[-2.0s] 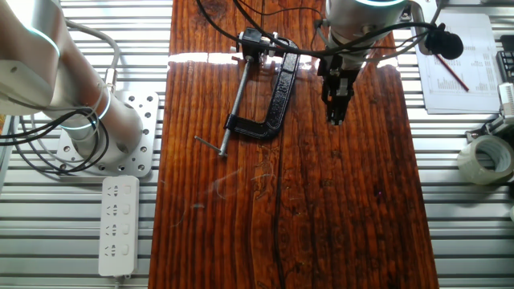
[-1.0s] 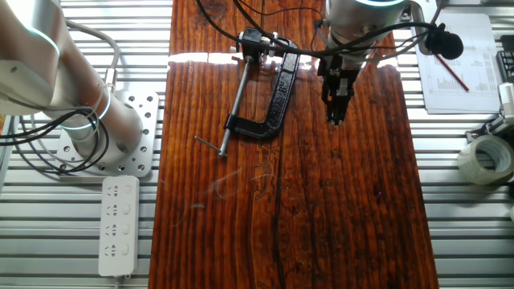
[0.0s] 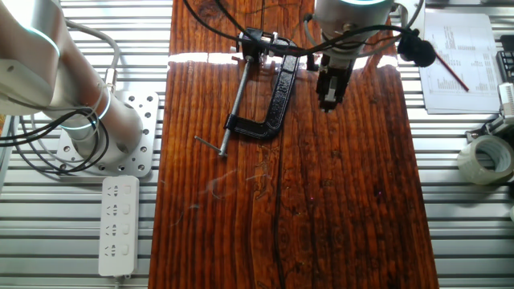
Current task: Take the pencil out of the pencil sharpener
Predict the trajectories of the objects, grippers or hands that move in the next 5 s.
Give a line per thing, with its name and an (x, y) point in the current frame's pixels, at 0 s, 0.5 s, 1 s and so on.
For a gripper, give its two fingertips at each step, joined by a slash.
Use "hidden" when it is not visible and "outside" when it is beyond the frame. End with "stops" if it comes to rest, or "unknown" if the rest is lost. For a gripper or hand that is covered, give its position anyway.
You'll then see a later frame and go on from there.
gripper: (328, 89)/(325, 110) (326, 99)/(326, 101) stops

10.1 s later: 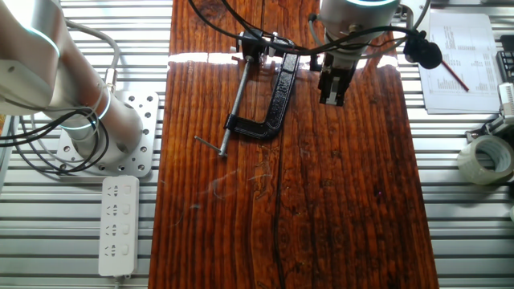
gripper: (326, 100)/(326, 100) (326, 100)/(326, 100) (326, 100)/(326, 100) (326, 101)/(326, 101) (330, 96)/(330, 96) (337, 79)/(337, 79) (346, 72)/(346, 72) stops

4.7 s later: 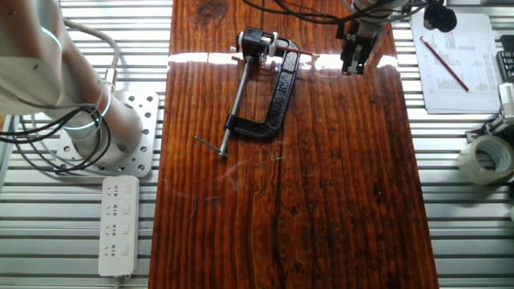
gripper: (346, 75)/(346, 75) (346, 74)/(346, 74) (340, 59)/(340, 59) (324, 49)/(324, 49) (323, 49)/(323, 49) (319, 44)/(319, 44) (310, 41)/(309, 45) (303, 45)/(301, 51) (301, 47)/(299, 53) stops

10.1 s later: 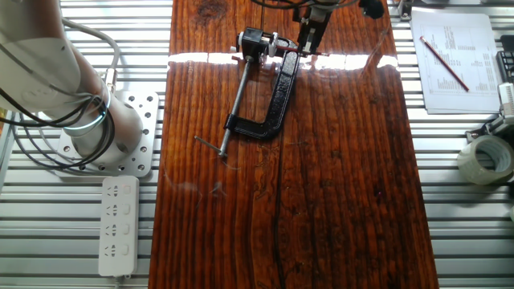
red pencil: (295, 51) (295, 51) (295, 51) (295, 51) (295, 51) (295, 51) (299, 53) (304, 54) (310, 57) (311, 66) (312, 70)
gripper: (304, 56)/(304, 58) (304, 56)/(304, 58) (304, 57)/(304, 58) (304, 56)/(304, 58) (304, 57)/(304, 58) (305, 58)/(305, 60) (309, 60)/(309, 61) (313, 61)/(312, 63) (319, 63)/(319, 65) (324, 70)/(324, 72) (327, 75)/(327, 77)

